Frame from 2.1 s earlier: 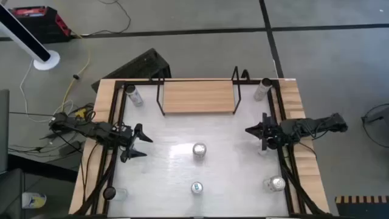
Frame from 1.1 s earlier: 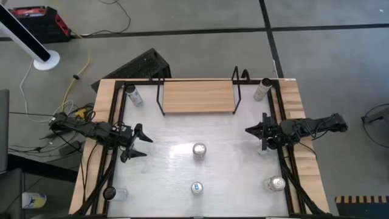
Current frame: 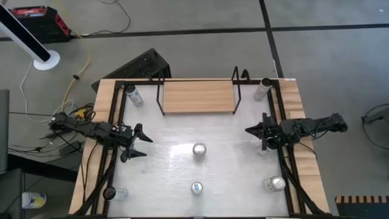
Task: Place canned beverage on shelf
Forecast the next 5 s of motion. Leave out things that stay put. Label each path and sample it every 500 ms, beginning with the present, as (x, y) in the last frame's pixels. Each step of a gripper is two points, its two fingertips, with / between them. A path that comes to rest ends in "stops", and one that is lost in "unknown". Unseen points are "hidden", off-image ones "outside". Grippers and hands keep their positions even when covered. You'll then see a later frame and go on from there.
robot's left gripper: (153, 143)/(147, 156) (153, 143)/(147, 155) (153, 132)/(151, 144) (147, 113)/(150, 124) (140, 102)/(145, 114) (159, 106)/(162, 119) (183, 132)/(180, 147) (197, 144)/(193, 159) (204, 139)/(202, 154) (204, 143)/(202, 157) (204, 143)/(202, 154)
robot's right gripper: (245, 130)/(245, 130) (245, 130)/(245, 130) (246, 125)/(246, 124) (258, 106)/(258, 106) (250, 100)/(252, 95) (242, 107)/(244, 99) (236, 146)/(235, 137) (225, 158)/(223, 148) (226, 157)/(224, 147) stops

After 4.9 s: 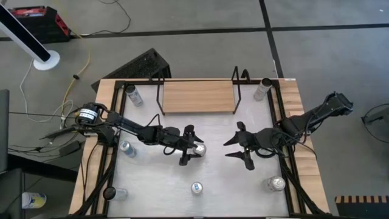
silver soda can with red lettering: (199, 151) (200, 132) (191, 103) (190, 100) (190, 101) (190, 102) (190, 102) (190, 102) (187, 99) stops
robot's left gripper: (204, 143)/(202, 156) (205, 126)/(204, 139) (192, 90)/(194, 101) (192, 92)/(194, 101) (193, 91)/(195, 102) (191, 83)/(194, 97) (180, 103)/(181, 117) (168, 126)/(168, 127) (167, 125)/(167, 125) (167, 124)/(167, 124) (184, 111)/(184, 111)
robot's right gripper: (225, 155)/(224, 145) (225, 153)/(224, 143) (223, 145)/(222, 134) (221, 138)/(221, 128) (221, 139)/(220, 129) (215, 130)/(217, 121) (202, 112)/(203, 109) (195, 106)/(195, 106) (190, 100)/(190, 100) (189, 97)/(189, 96) (205, 100)/(205, 99)

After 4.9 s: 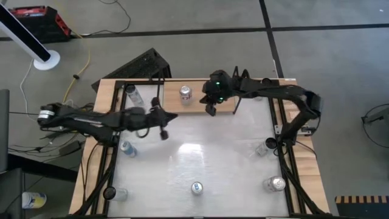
silver soda can with red lettering: (186, 96) (186, 96) hidden hidden hidden hidden hidden hidden hidden (176, 81) (176, 81)
robot's left gripper: (179, 115)/(179, 115) (199, 103)/(199, 103) (198, 97)/(198, 97) (192, 91)/(192, 91) (188, 86)/(188, 86) (184, 81)/(184, 81) (183, 79)/(183, 79) (187, 84)/(187, 84) (178, 111)/(178, 111) (177, 125)/(177, 125) (177, 129)/(177, 129)
robot's right gripper: (200, 102)/(200, 101) (222, 95)/(223, 94) (228, 94)/(228, 93) (227, 94)/(227, 94) (227, 94)/(227, 94) (227, 94)/(227, 94) (227, 95)/(227, 94) (225, 105)/(225, 105) (240, 161)/(240, 161) (272, 182)/(273, 182) (278, 176)/(281, 175)

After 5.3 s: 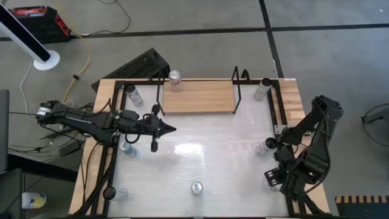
silver soda can with red lettering: (274, 184) hidden hidden hidden hidden (236, 139) (230, 137) (230, 137) (230, 137) (229, 136) (226, 133)
robot's right gripper: (277, 176)/(287, 173) (273, 185)/(290, 179) (270, 186)/(286, 180) (266, 184)/(278, 178) (244, 169)/(253, 162) (230, 144)/(239, 137) (227, 140)/(238, 131) (233, 140)/(243, 131) (236, 146)/(244, 138) (236, 141)/(237, 141) (239, 140)/(239, 140)

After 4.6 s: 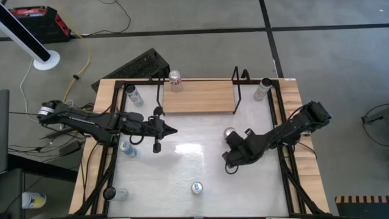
silver soda can with red lettering: (229, 136) (225, 132) (221, 129) (216, 130) (210, 133) (206, 134) (198, 139) (196, 140) (196, 140) (196, 139) (194, 134)
robot's left gripper: (178, 131)/(178, 131) (180, 132)/(180, 132) (180, 132)/(180, 132) (179, 134)/(179, 134) (179, 134)/(179, 134) (180, 134)/(180, 134) (179, 137)/(178, 139) (189, 137)/(187, 147) (200, 127)/(198, 141) (201, 130)/(198, 142) (198, 124)/(199, 134)
robot's right gripper: (232, 141)/(233, 141) (240, 138)/(241, 137) (228, 131)/(228, 131) (230, 122)/(230, 122) (216, 131)/(216, 130) (218, 127)/(218, 127) (210, 128)/(210, 128) (212, 144)/(212, 144) (213, 149)/(213, 149) stops

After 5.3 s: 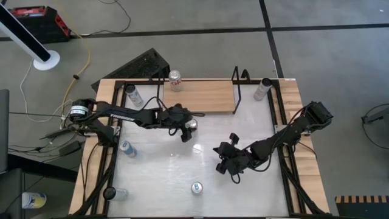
silver soda can with red lettering: (191, 128) (191, 128) (191, 129) (191, 129) (191, 129) (191, 129) (191, 127) (191, 122) (185, 108) (178, 96) (177, 97)
robot's left gripper: (193, 118)/(197, 128) (193, 118)/(197, 129) (196, 117)/(198, 130) (193, 118)/(192, 132) (194, 116)/(194, 130) (196, 117)/(195, 131) (194, 119)/(194, 130) (194, 115)/(195, 125) (191, 99)/(193, 109) (178, 85)/(182, 94) (178, 88)/(181, 96)

